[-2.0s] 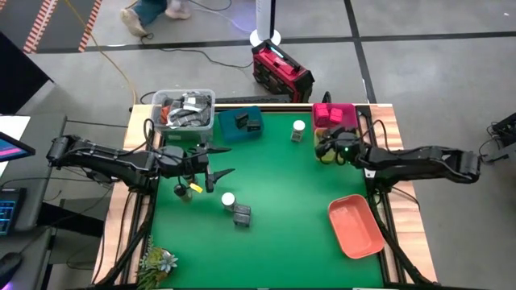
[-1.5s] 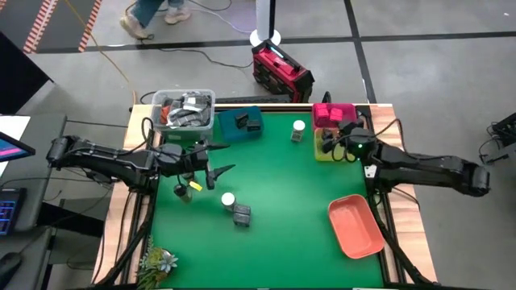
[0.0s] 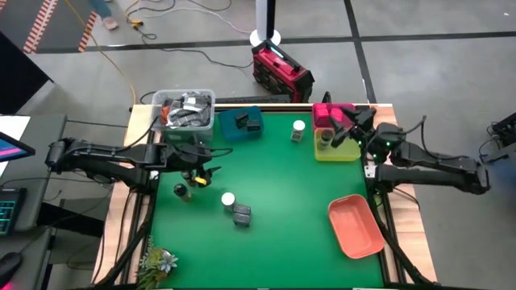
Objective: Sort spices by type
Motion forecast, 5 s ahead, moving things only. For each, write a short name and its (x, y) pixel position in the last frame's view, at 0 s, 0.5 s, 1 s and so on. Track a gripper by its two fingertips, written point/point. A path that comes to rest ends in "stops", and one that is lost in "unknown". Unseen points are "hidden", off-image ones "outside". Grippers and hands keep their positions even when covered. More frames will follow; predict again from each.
robot's right gripper: (328, 114)/(340, 106) (331, 110)/(343, 103) (329, 112)/(340, 107) (328, 115)/(337, 110) (327, 116)/(337, 111) (327, 117)/(337, 112) (327, 117)/(337, 112) (326, 118)/(337, 112) (325, 119)/(336, 109) (315, 137)/(322, 123) (294, 154)/(301, 140)

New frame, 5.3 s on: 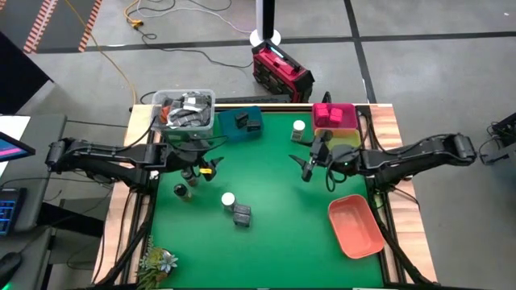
black-capped jar of red spice: (189, 176) (189, 176) (189, 176) (190, 177) (191, 182) (192, 186) (197, 185) (213, 173) (228, 162) (240, 157) (250, 156)
robot's left gripper: (216, 143)/(224, 157) (209, 137)/(217, 151) (188, 150)/(197, 162) (183, 158)/(192, 171) (184, 166)/(192, 179) (185, 170)/(193, 183) (189, 173)/(194, 182) (200, 162)/(204, 171) (222, 147)/(225, 155) (247, 150)/(248, 160) (254, 149)/(254, 159)
robot's right gripper: (288, 154)/(295, 140) (288, 154)/(294, 140) (287, 152)/(294, 137) (287, 154)/(293, 139) (287, 156)/(293, 141) (287, 156)/(293, 141) (287, 156)/(293, 141) (287, 157)/(293, 142) (270, 157)/(276, 141) (259, 159)/(265, 145) (258, 161)/(263, 146)

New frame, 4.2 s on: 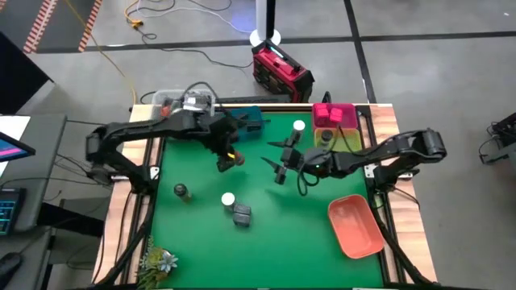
black-capped jar of red spice: (234, 157) (244, 156) (254, 155) (260, 155) (264, 153) (281, 148) (280, 150) (275, 155) (275, 155) (272, 156) (269, 160)
robot's left gripper: (232, 150)/(234, 159) (252, 150)/(253, 160) (257, 148)/(257, 159) (259, 148)/(259, 160) (258, 140)/(259, 156) (255, 144)/(256, 160) (270, 149)/(272, 164) (278, 148)/(280, 164) (279, 150)/(281, 162) (275, 154)/(277, 165) (271, 159)/(272, 169)
robot's right gripper: (262, 157)/(268, 142) (258, 160)/(264, 146) (258, 162)/(262, 148) (258, 160)/(262, 149) (260, 158)/(264, 148) (278, 150)/(283, 141) (273, 157)/(276, 145) (272, 159)/(274, 146) (271, 159)/(274, 147) (270, 162)/(273, 147) (265, 161)/(268, 145)

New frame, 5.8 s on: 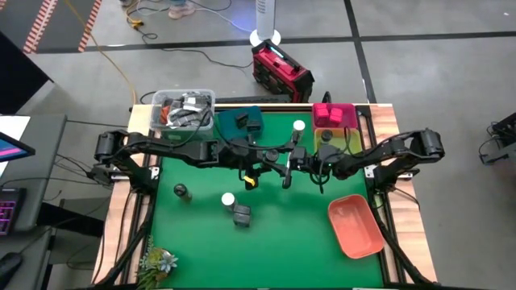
black-capped jar of red spice: (269, 160) (270, 160) (304, 144) (320, 143) (336, 142) (343, 143) (336, 147) (332, 148) stops
robot's left gripper: (270, 158)/(271, 169) (269, 149)/(271, 166) (262, 151)/(263, 169) (246, 152)/(250, 170) (237, 151)/(242, 169) (238, 149)/(243, 167) (238, 150)/(243, 168) (238, 149)/(243, 168) (238, 150)/(243, 168) (238, 151)/(242, 169) (227, 152)/(231, 169)
robot's right gripper: (263, 160)/(266, 147) (264, 159)/(268, 146) (295, 143)/(303, 132) (319, 136)/(329, 128) (337, 130)/(349, 127) (338, 132)/(349, 130) (329, 138)/(340, 134) (326, 140)/(337, 135) (322, 139)/(333, 134) (318, 143)/(328, 137) (318, 142)/(328, 134)

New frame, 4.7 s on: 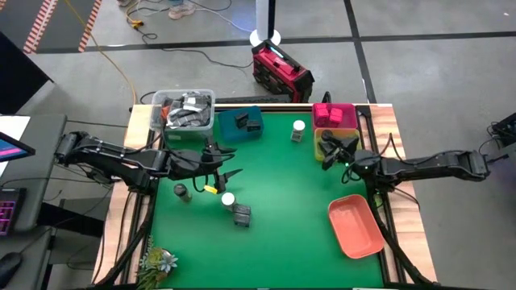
black-capped jar of green herbs: (183, 193) (183, 193) (183, 193) (183, 193) (183, 193) (186, 190) (201, 177) (218, 167) (238, 164) (256, 167) (266, 173)
robot's left gripper: (238, 151)/(242, 169) (212, 165)/(216, 181) (184, 176)/(190, 191) (177, 181)/(185, 194) (177, 185)/(184, 198) (180, 187)/(184, 197) (197, 172)/(201, 183) (213, 161)/(216, 171) (235, 160)/(236, 171) (255, 161)/(255, 172) (264, 166)/(262, 177)
robot's right gripper: (318, 142)/(328, 135) (319, 139)/(330, 131) (323, 134)/(335, 123) (318, 135)/(328, 123) (315, 136)/(325, 124) (311, 142)/(320, 128) (293, 144)/(301, 131) (276, 150)/(281, 137) (273, 156)/(277, 142) (280, 162)/(284, 149) (286, 167)/(290, 154)

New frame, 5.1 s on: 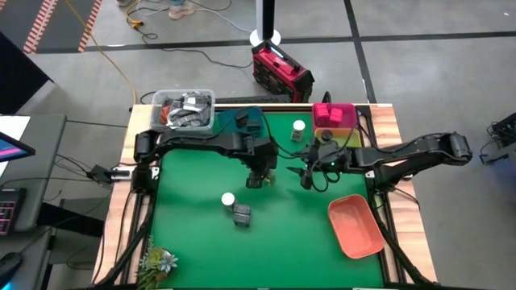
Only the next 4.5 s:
black-capped jar of green herbs: (268, 175) (268, 176) (268, 176) (268, 176) (270, 174) (274, 170) (279, 166) (274, 171) (268, 174) (266, 174)
robot's left gripper: (266, 165)/(264, 177) (267, 165)/(264, 179) (249, 158)/(248, 174) (236, 158)/(238, 173) (233, 162)/(235, 178) (232, 161)/(235, 177) (231, 163)/(232, 179) (222, 153)/(225, 169) (213, 152)/(217, 168) (213, 152)/(217, 168)
robot's right gripper: (286, 167)/(290, 154) (286, 168)/(290, 154) (277, 175)/(280, 161) (261, 174)/(264, 160) (260, 172)/(264, 159) (259, 178)/(262, 165) (278, 170)/(277, 155) (280, 172)/(273, 161) (276, 167)/(267, 158) (275, 169)/(265, 161)

